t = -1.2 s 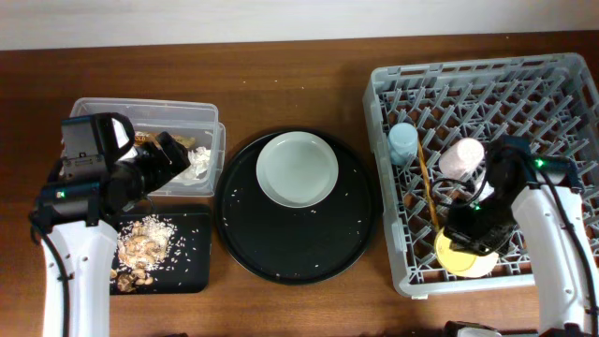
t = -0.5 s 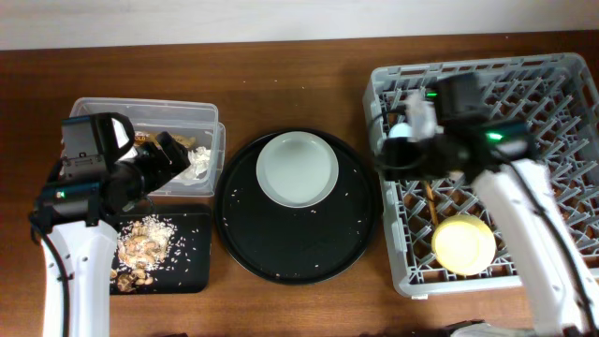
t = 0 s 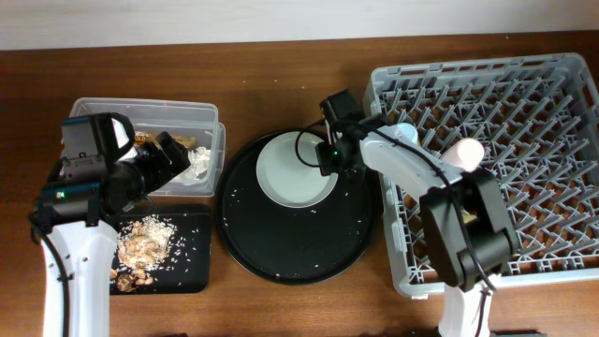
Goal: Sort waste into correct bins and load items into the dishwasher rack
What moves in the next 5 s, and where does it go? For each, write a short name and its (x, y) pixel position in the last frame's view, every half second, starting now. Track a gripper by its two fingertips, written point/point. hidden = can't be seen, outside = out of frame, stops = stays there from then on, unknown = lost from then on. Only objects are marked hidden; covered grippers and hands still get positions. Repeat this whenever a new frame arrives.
pale grey plate: (297, 169) (393, 148) (489, 127) (523, 118) (514, 119) (505, 119) stops
robot's right gripper: (323, 164)/(343, 160) (377, 95)/(377, 95) outside (565, 100)/(566, 100) (456, 88)/(507, 84) (436, 87)/(487, 79) (578, 141)/outside (483, 211)/(551, 206) (415, 202)/(458, 203) (419, 206)/(470, 200) (419, 206)/(470, 200)

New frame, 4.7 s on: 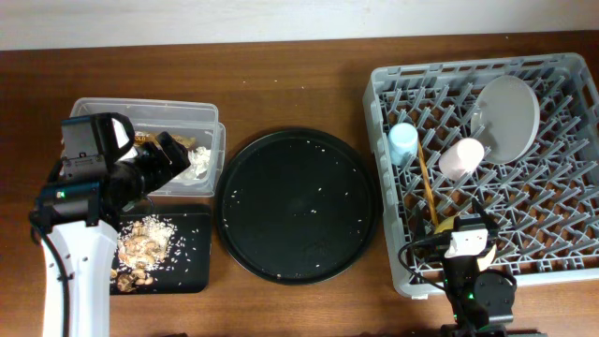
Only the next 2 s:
robot's left gripper: (147, 179)/(185, 150) (147, 184)/(186, 154) (148, 207)/(190, 199) (161, 213)/(210, 214) (146, 214)/(198, 213)

